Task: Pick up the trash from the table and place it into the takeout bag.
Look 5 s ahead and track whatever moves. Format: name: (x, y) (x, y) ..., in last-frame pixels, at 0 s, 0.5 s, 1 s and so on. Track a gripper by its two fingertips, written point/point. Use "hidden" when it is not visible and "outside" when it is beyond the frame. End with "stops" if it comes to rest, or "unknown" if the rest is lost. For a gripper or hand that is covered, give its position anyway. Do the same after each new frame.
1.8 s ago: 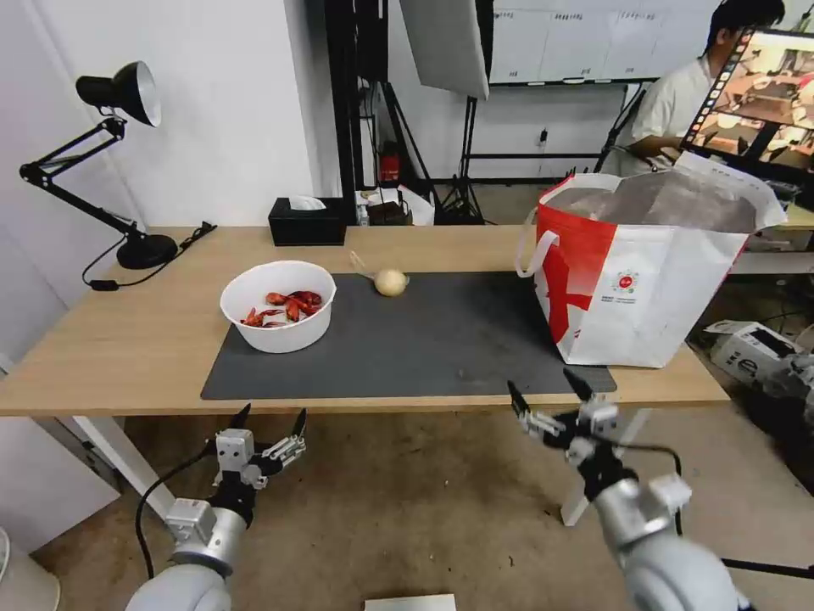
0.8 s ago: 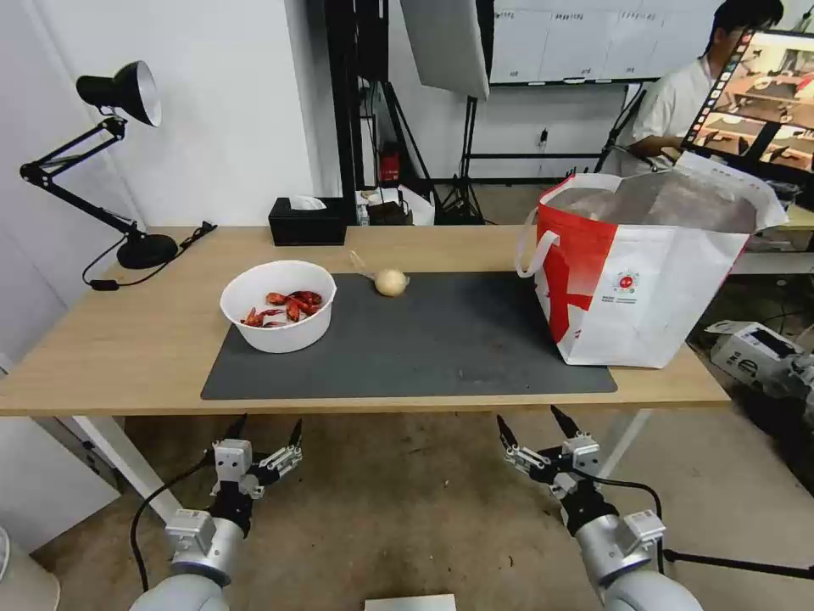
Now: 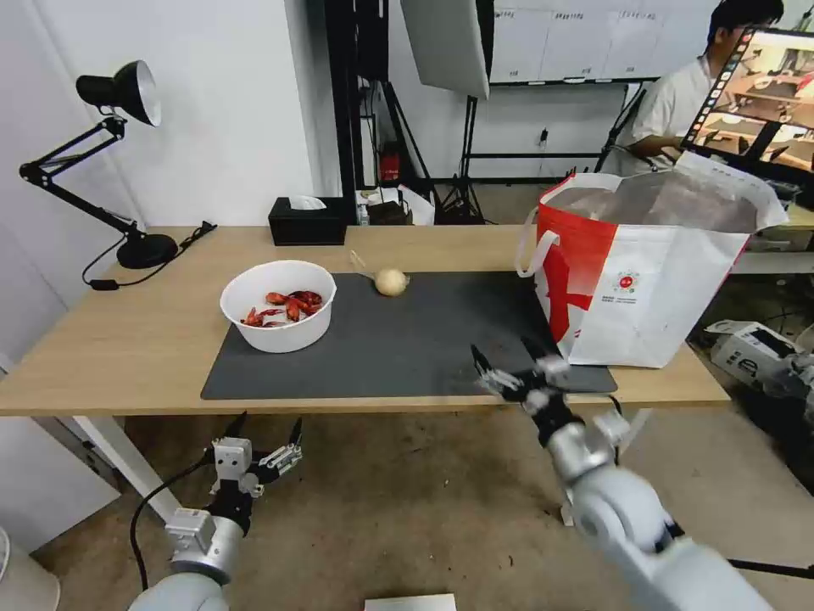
beige chicken drumstick: (387, 279) (387, 279) (387, 279) (387, 279) (387, 279) (385, 276) (477, 227) (568, 177) (641, 142) (641, 167) (641, 182)
robot's right gripper: (520, 333)/(471, 342) (459, 257)/(414, 265) (418, 246)/(377, 256) (403, 257)/(366, 271) (405, 271)/(369, 286) (400, 274)/(379, 282) (410, 249)/(405, 250) (535, 173)/(530, 174) (651, 158)/(646, 158) (657, 174)/(617, 180) (672, 179)/(604, 189)

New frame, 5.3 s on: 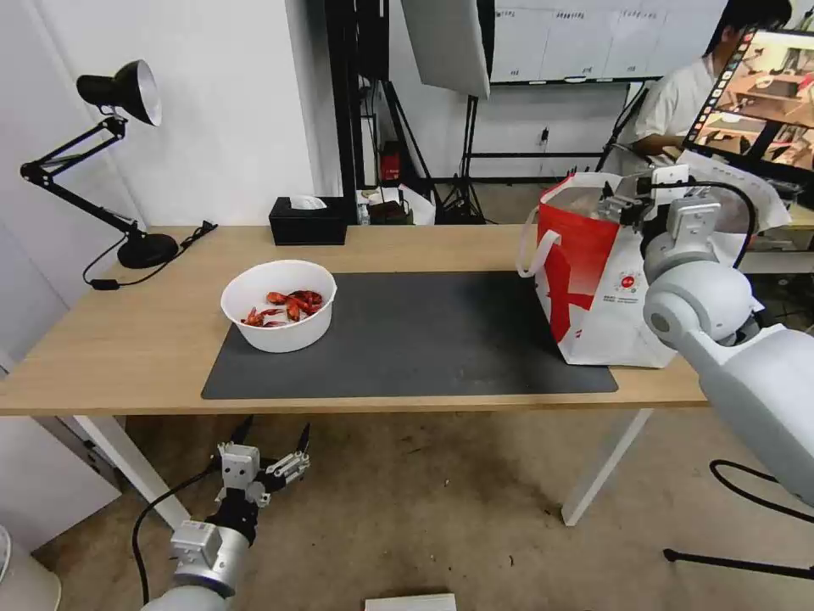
robot's left gripper: (250, 418)/(309, 425) (252, 418)/(310, 425) (255, 422)/(313, 428) (257, 424)/(315, 430) (255, 426)/(312, 432) (254, 426)/(312, 432) (253, 425)/(311, 431) (204, 327)/(263, 333) (188, 269)/(242, 271) (210, 285)/(256, 282) (203, 293)/(250, 290)
robot's right gripper: (677, 172)/(607, 181) (659, 169)/(591, 175) (589, 277)/(532, 289) (592, 379)/(538, 386) (570, 408)/(517, 414) stops

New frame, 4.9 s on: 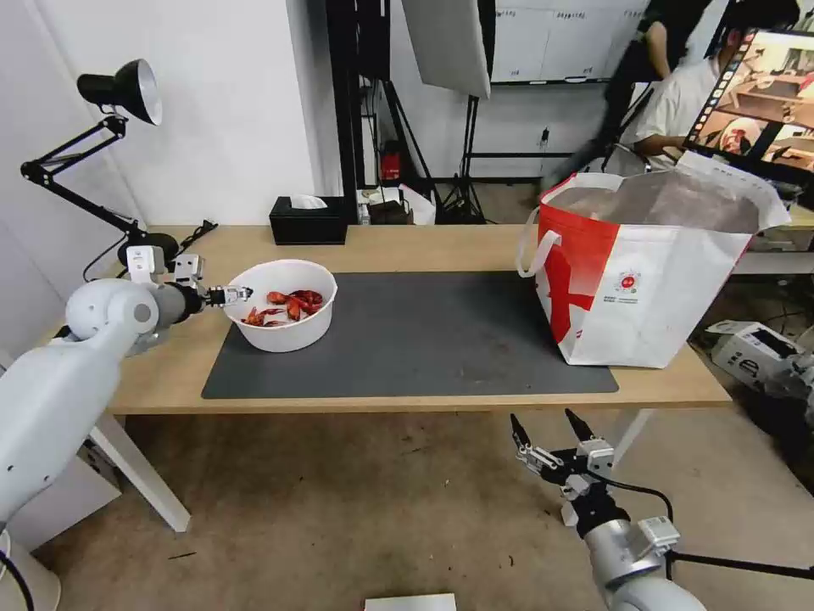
white bowl of crayfish shells: (279, 305) (279, 305) (279, 305) (279, 304) (285, 291) (298, 266) (337, 225) (410, 169) (490, 139) (551, 134) (587, 137)
robot's left gripper: (205, 292)/(251, 289) (205, 298)/(251, 291) (219, 303)/(253, 297) (232, 304)/(241, 302) (241, 288)/(241, 288) (250, 246)/(250, 246) (278, 210)/(278, 210) (365, 150)/(365, 150) (435, 112)/(436, 112) (483, 124)/(484, 124) (536, 117)/(537, 117)

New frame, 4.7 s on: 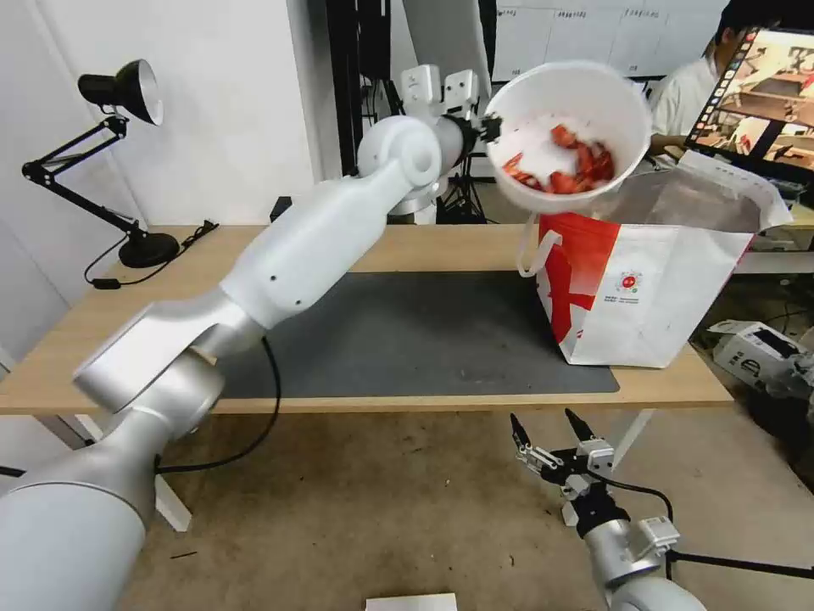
white bowl of crayfish shells: (567, 136) (596, 137) (599, 148) (590, 164) (590, 179) (603, 197) (622, 215) (588, 255) (570, 257) stops
red and white takeout bag: (646, 261) (646, 261) (643, 259) (634, 256) (621, 253) (616, 252) (626, 262) (628, 271) stops
robot's left gripper: (500, 120)/(500, 120) (538, 119)/(538, 119) (528, 124)/(528, 124) (529, 139)/(529, 139) (542, 140)/(543, 140) (567, 155)/(567, 156) (581, 176)/(581, 176) (581, 200)/(596, 207) (563, 188)/(609, 205) (466, 150)/(522, 161) (402, 202)/(456, 208)

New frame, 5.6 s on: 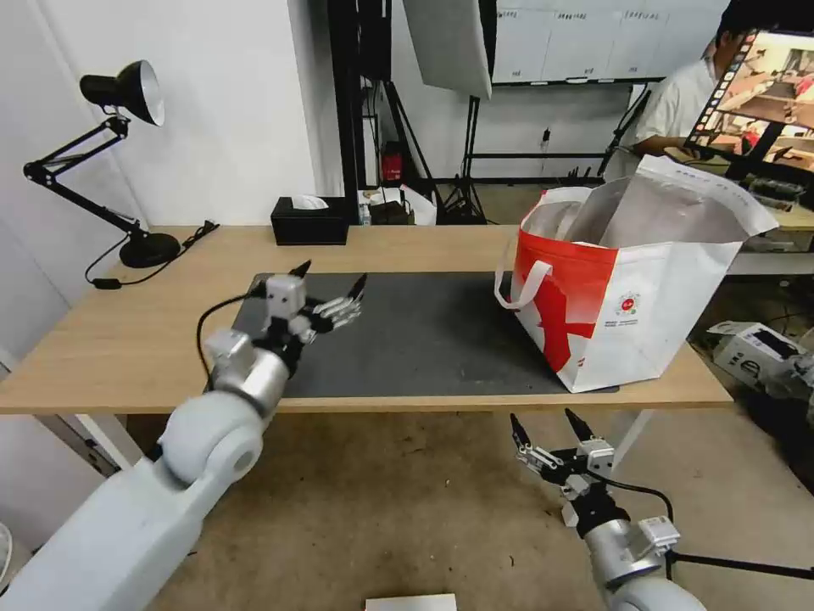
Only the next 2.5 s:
robot's left gripper: (305, 265)/(363, 278) (258, 292)/(320, 304) (226, 340)/(288, 350) (226, 378)/(287, 386) (236, 414)/(294, 421) (235, 413)/(293, 419)

